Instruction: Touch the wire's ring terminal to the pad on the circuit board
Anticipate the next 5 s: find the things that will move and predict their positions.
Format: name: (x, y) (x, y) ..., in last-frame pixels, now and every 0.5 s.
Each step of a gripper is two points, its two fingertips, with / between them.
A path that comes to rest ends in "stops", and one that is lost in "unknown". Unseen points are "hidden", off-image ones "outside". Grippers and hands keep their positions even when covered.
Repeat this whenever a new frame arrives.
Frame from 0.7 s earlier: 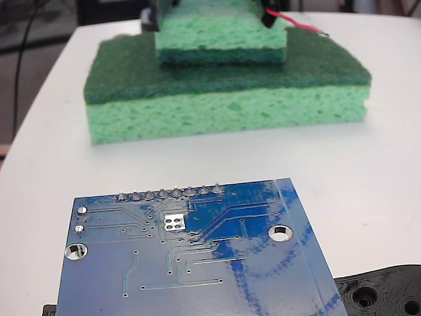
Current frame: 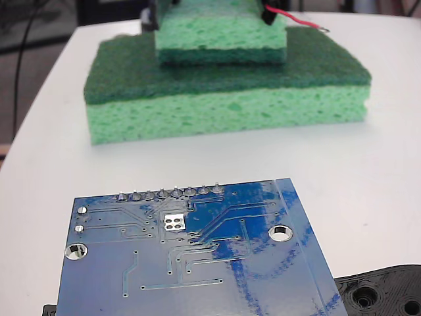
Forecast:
red wire with ring terminal: (297, 19) hidden hidden (220, 19) (179, 86) (178, 149) (176, 162) (178, 172) (175, 175) (189, 145) (241, 41)
black robot gripper: (156, 30)/(268, 23) outside outside (46, 36)/(197, 16) (43, 79)/(179, 68) (40, 111)/(178, 114) (43, 117)/(175, 124) (43, 123)/(176, 132) (40, 125)/(173, 134) (41, 108)/(182, 112) (54, 53)/(217, 34)

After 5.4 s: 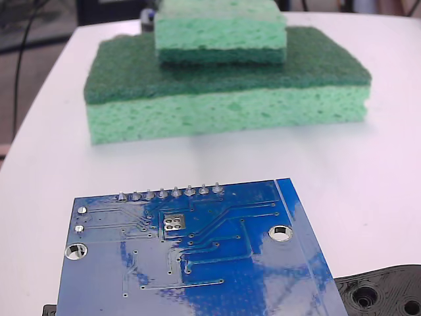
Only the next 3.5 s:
red wire with ring terminal: hidden hidden hidden (305, 14) (299, 18) (295, 21) stops
black robot gripper: outside outside outside (164, 32)/(274, 18) (159, 33)/(270, 22) (155, 34)/(265, 24) stops

